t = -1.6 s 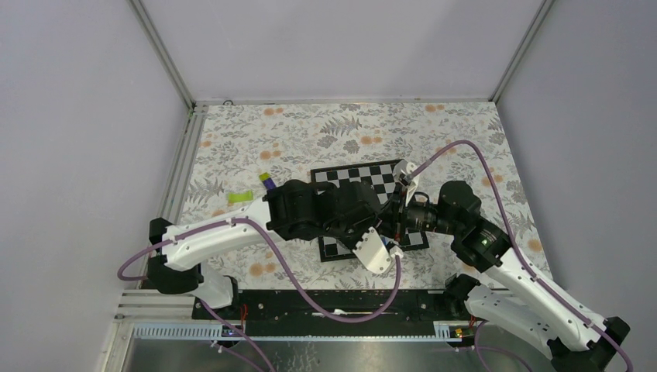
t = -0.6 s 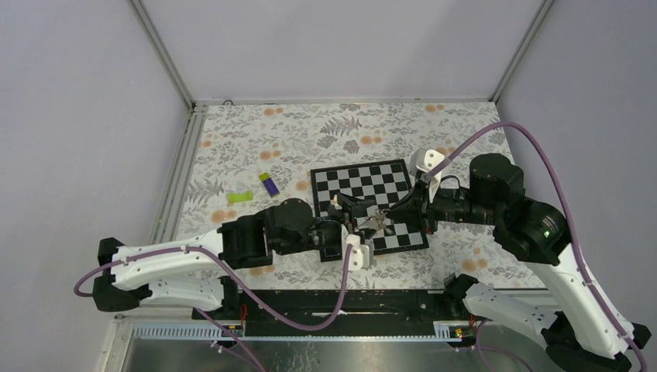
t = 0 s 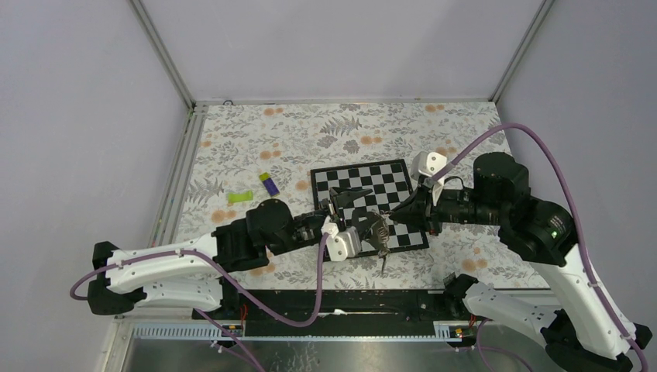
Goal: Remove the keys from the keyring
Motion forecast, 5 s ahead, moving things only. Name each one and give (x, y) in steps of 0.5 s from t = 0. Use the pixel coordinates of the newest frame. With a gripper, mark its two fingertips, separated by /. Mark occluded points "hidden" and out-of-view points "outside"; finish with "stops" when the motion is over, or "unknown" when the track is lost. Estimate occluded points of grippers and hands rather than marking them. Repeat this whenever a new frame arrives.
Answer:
metal keyring with keys and tags: (378, 235) (382, 236) (385, 236) (389, 236) (390, 239) (393, 239) (391, 238) (385, 237) (382, 234) (378, 229) (376, 227)
robot's left gripper: (373, 191)/(379, 218) (371, 188)/(380, 218) (381, 198)/(387, 225) (384, 197)/(390, 222) (385, 197)/(389, 216) (390, 206)/(392, 224) (392, 206)/(394, 224) (392, 215)/(393, 216) (393, 215)/(393, 216) (386, 213)/(386, 214) (383, 211)/(383, 212)

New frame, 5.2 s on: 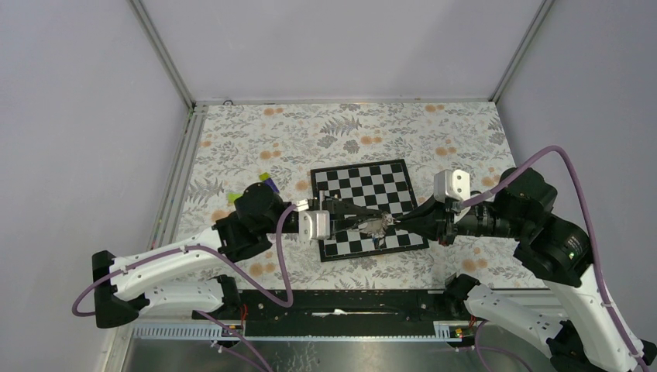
metal keyring with keys and tags: (375, 226) (377, 227) (378, 229) (383, 235) (390, 239) (380, 237) (391, 238) stops
robot's left gripper: (382, 215)/(383, 216) (383, 218)/(383, 219) (383, 215)/(383, 219) (378, 206)/(379, 221) (379, 205)/(380, 218) (383, 213)/(383, 228) (383, 214)/(383, 228) (385, 207)/(386, 229) (384, 203)/(385, 231) (389, 219)/(386, 245) (389, 222)/(386, 246)

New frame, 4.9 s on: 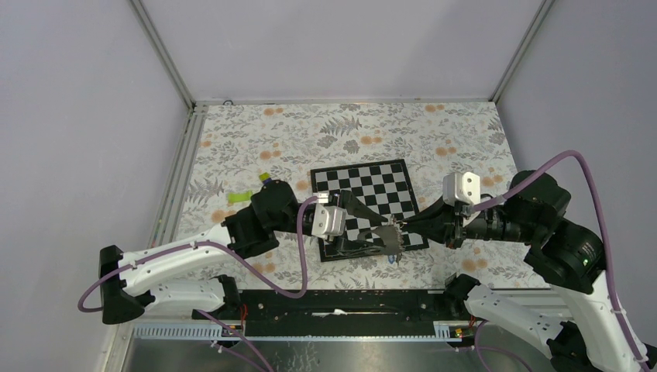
metal keyring with keys and tags: (388, 237) (389, 236) (390, 242) (390, 248) (391, 245) (391, 242) (392, 241) (391, 241) (392, 241) (394, 248) (399, 250)
robot's left gripper: (389, 221)/(386, 246) (386, 226)/(382, 251) (373, 208)/(372, 235) (386, 197)/(388, 219) (387, 207)/(385, 231) (392, 219)/(389, 233) (392, 221)/(389, 235) (392, 219)/(389, 234) (393, 222)/(392, 229) stops

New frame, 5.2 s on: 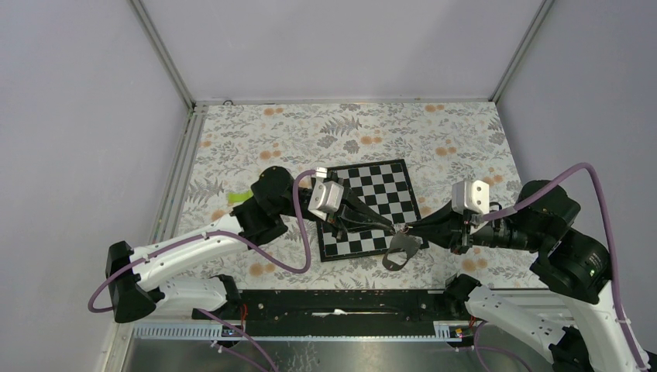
metal keyring with keys and tags: (401, 250) (407, 244) (411, 236) (404, 236) (396, 236) (396, 223) (393, 228) (393, 234) (389, 239) stops
robot's left gripper: (392, 226)/(392, 226) (394, 229)/(394, 230) (392, 232)/(392, 232) (392, 234)/(392, 234) (387, 234)/(384, 245) (385, 234)/(381, 250) (382, 213)/(381, 231) (384, 208)/(382, 226) (389, 223)/(386, 235) stops
robot's right gripper: (404, 227)/(404, 227) (402, 226)/(402, 226) (403, 222)/(404, 222) (404, 221)/(404, 221) (405, 207)/(405, 206) (405, 204)/(405, 204) (401, 209)/(401, 209) (399, 215)/(399, 215) stops

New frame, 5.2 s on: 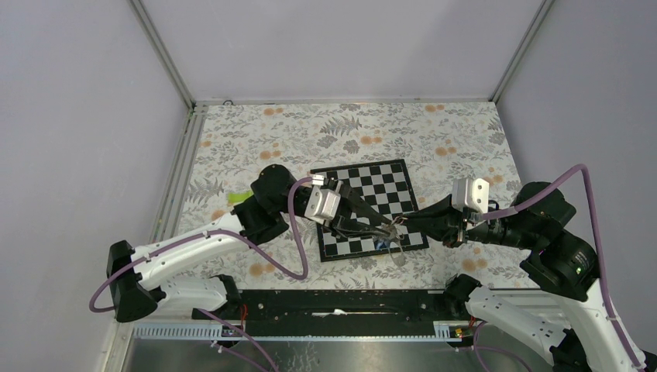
metal keyring with keys and tags: (392, 240) (391, 240) (398, 242) (398, 237) (397, 233) (390, 238) (384, 238) (376, 226) (373, 211) (377, 198) (379, 197)
robot's left gripper: (393, 223)/(391, 233) (394, 228)/(393, 229) (398, 226)/(398, 226) (399, 226)/(399, 226) (396, 220)/(395, 220) (391, 212)/(391, 212) (384, 208)/(384, 209) (351, 157)/(359, 180) (367, 174)/(371, 194) (377, 196)/(378, 200) (382, 197)/(383, 206)
robot's right gripper: (398, 218)/(398, 217) (398, 219)/(398, 219) (400, 217)/(400, 216) (402, 217)/(402, 216) (404, 217)/(404, 217) (400, 220)/(400, 220) (395, 227)/(395, 227) (388, 212)/(388, 211) (384, 190)/(384, 190) (386, 179)/(387, 179) (388, 179)/(388, 179)

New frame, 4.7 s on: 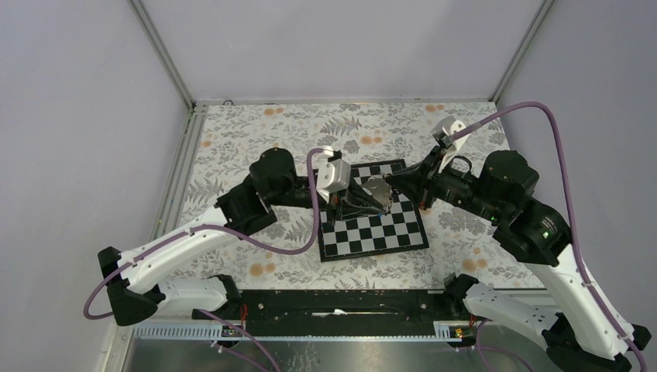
metal keyring with keys and tags: (378, 192) (379, 201) (380, 208) (374, 205) (377, 195) (383, 185) (383, 189) (382, 202) stops
robot's left gripper: (383, 206)/(383, 210) (381, 190)/(382, 199) (379, 179)/(381, 190) (379, 178)/(382, 189) (369, 173)/(372, 183) (391, 207)/(392, 214) (385, 201)/(387, 207) (382, 182)/(386, 189) (382, 174)/(386, 182) (382, 175)/(387, 183) (384, 182)/(384, 183)

